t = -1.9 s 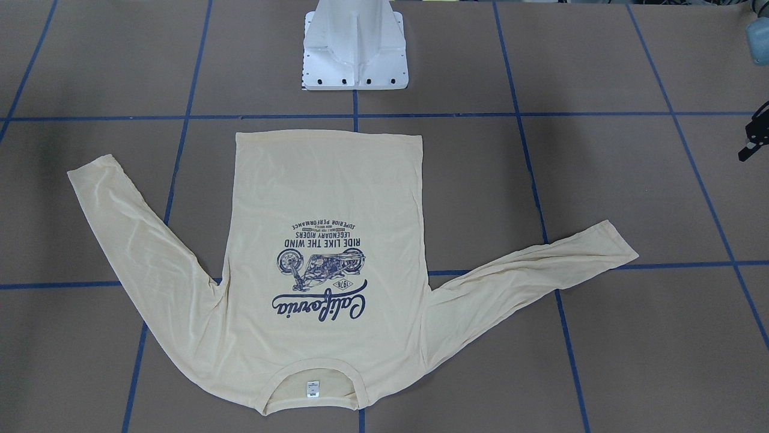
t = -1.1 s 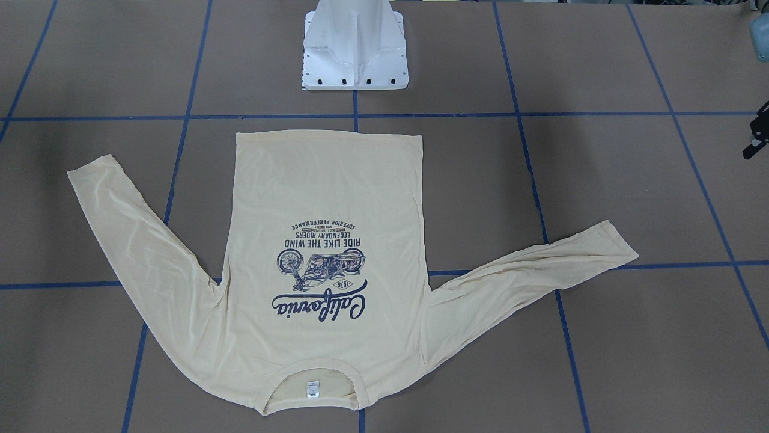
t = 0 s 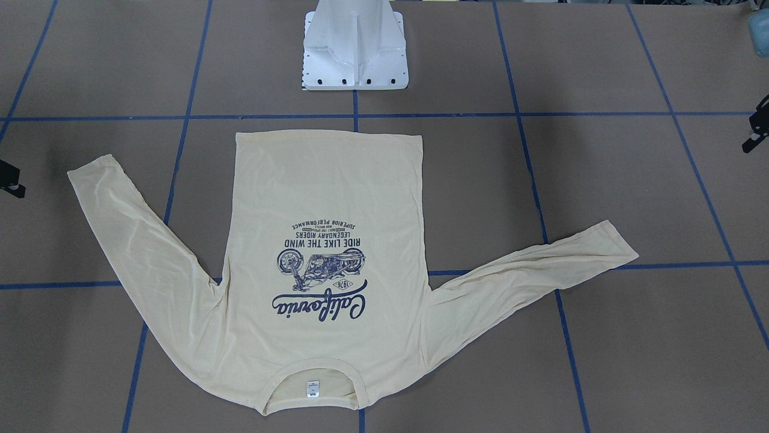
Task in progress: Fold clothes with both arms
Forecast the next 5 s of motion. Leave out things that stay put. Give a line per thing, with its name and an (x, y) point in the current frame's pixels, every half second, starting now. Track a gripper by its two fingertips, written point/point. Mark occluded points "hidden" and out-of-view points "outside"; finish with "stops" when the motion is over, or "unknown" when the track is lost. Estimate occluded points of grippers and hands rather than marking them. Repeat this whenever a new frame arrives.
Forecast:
cream long-sleeve shirt: (326, 277) (326, 277) (326, 277) (326, 277) (326, 277) (327, 277) (329, 279) (332, 280) (337, 282) (347, 284) (350, 284)
robot's right gripper: (23, 193)/outside (69, 181)/(28, 183) (83, 180)/(46, 178) (92, 177)/(57, 175) (85, 175)/(60, 173) (78, 175)/(68, 174) (79, 169)/(79, 169) (112, 200)/(112, 200) (225, 249)/(224, 249) (373, 289)/(373, 289) (427, 286)/(427, 286)

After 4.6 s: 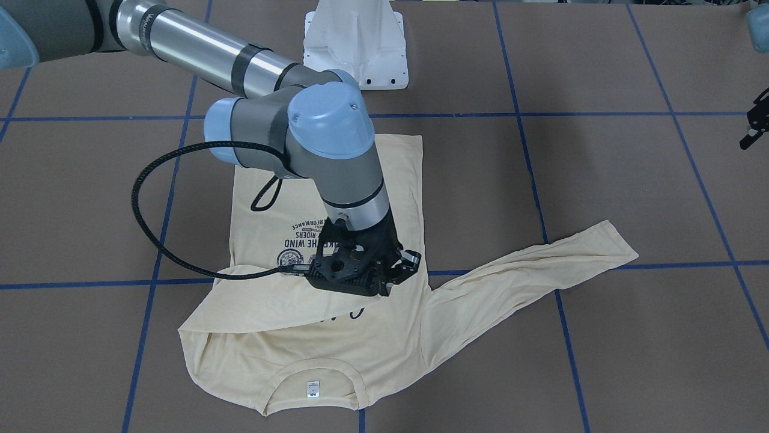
robot's left gripper: outside/(744, 148) outside/(744, 148) outside/(736, 149) (718, 183)/(677, 165) (688, 227)/(649, 213) (666, 251)/(635, 240) (647, 257)/(627, 250) (642, 257)/(627, 251) (641, 257)/(626, 252) (630, 253)/(625, 252) (601, 234)/(601, 234)
robot's right gripper: (383, 290)/(383, 290) (430, 287)/(430, 287) (458, 296)/(445, 294) (483, 299)/(432, 283) (360, 279)/(312, 264) (239, 252)/(192, 244) (210, 247)/(163, 241) (210, 246)/(163, 240) (210, 245)/(163, 239) (208, 244)/(161, 238) (181, 238)/(134, 232)

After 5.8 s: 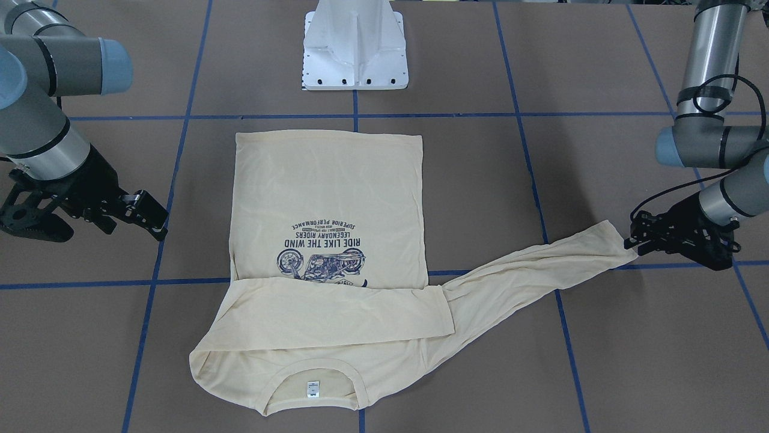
cream long-sleeve shirt: (353, 285) (353, 285) (353, 285) (353, 285) (353, 285) (353, 285) (352, 285) (351, 285) (347, 284) (341, 282) (335, 280)
robot's left gripper: (637, 252)/(624, 246) (646, 258)/(635, 253) (644, 263)/(633, 258) (642, 262)/(631, 257) (641, 261)/(630, 256) (639, 261)/(629, 256) (634, 258)/(628, 256) (620, 249)/(619, 249) (565, 239)/(564, 239) (435, 239)/(435, 239) (323, 263)/(323, 263)
robot's right gripper: (163, 236)/(115, 230) (161, 236)/(113, 230) (160, 236)/(113, 230) (161, 236)/(114, 230) (162, 236)/(114, 230) (162, 236)/(114, 229) (162, 236)/(114, 229) (160, 236)/(113, 229) (135, 238)/(87, 233) (89, 239)/(37, 237) (38, 240)/outside

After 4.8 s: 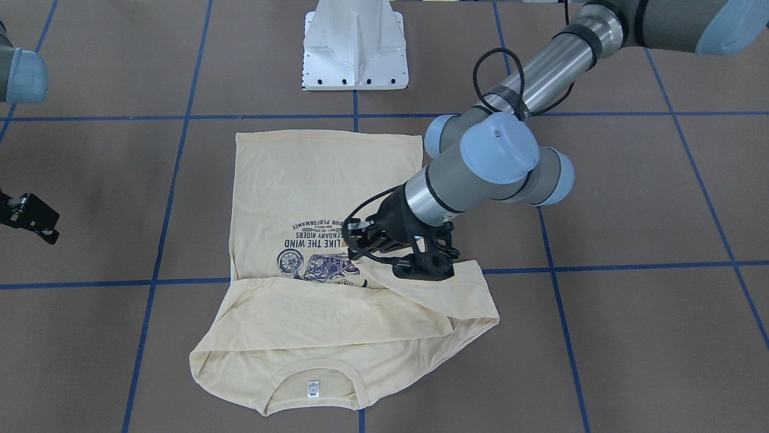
robot's left gripper: (351, 255)/(350, 255) (283, 268)/(282, 268) (249, 268)/(248, 268) (223, 264)/(223, 264) (212, 260)/(208, 259) (223, 255)/(182, 248) (301, 230)/(256, 218) (384, 197)/(341, 180) (429, 168)/(387, 148) (437, 165)/(395, 146) (441, 168)/(399, 150)
robot's right gripper: (53, 239)/outside (18, 244)/outside (14, 245)/outside (7, 246)/outside (7, 247)/outside (14, 245)/outside (92, 217)/(51, 209) (192, 176)/(162, 163) (241, 146)/(219, 131) (254, 134)/(235, 120) (249, 138)/(230, 124)

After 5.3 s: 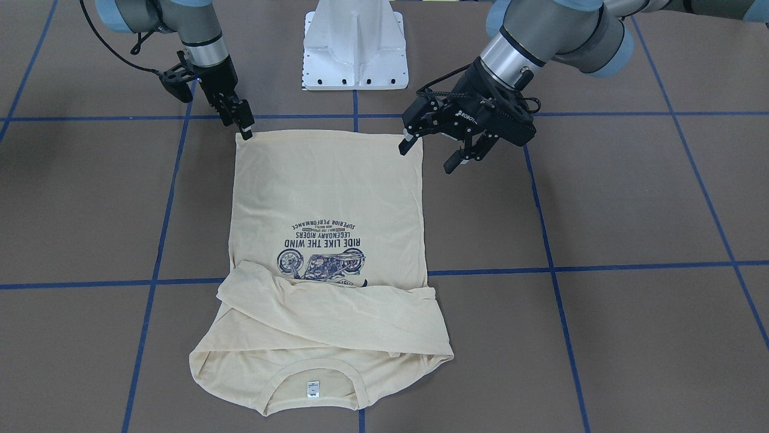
robot's left gripper: (444, 171)/(402, 153) (445, 171)/(403, 153) (443, 170)/(402, 153) (443, 143)/(407, 133) (444, 118)/(415, 116) (432, 125)/(409, 125) (427, 128)/(405, 130) (427, 134)/(405, 136) (425, 136)/(407, 138) (421, 138)/(412, 139) (414, 134)/(413, 135)
robot's right gripper: (248, 138)/(230, 125) (246, 138)/(234, 130) (240, 135)/(240, 135) (238, 132)/(238, 132) stops

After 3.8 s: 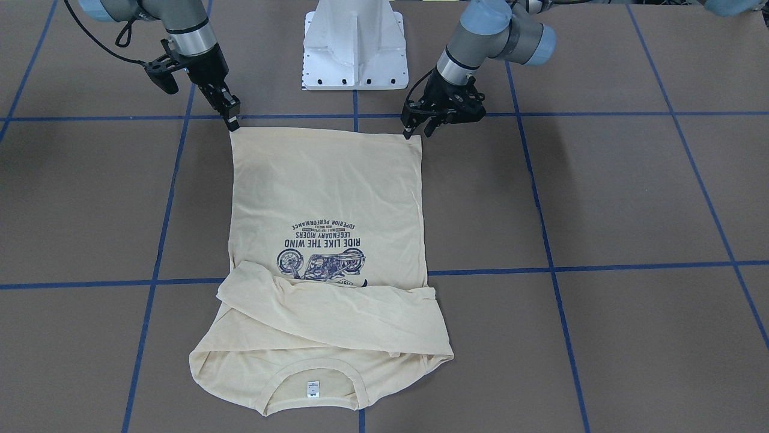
cream long-sleeve shirt: (326, 274) (324, 272) (323, 269) (322, 266) (321, 249) (320, 236) (321, 251) (322, 265) (323, 275) (324, 283) (324, 285)
robot's left gripper: (426, 135)/(406, 137) (424, 137)/(409, 139) (415, 137)/(415, 137) (408, 119)/(408, 119) (404, 86)/(404, 86) (399, 71)/(399, 71) (407, 113)/(407, 113) (427, 168)/(427, 168) (434, 212)/(434, 212) (437, 264)/(437, 264) (437, 295)/(437, 295)
robot's right gripper: (235, 130)/(234, 130) (235, 129)/(235, 129) (235, 129)/(235, 129) (228, 118)/(228, 118) (224, 94)/(224, 94) (217, 93)/(217, 93) (227, 132)/(226, 132) (204, 176)/(204, 176) (200, 250)/(200, 250) (201, 307)/(201, 307) (209, 333)/(208, 333)

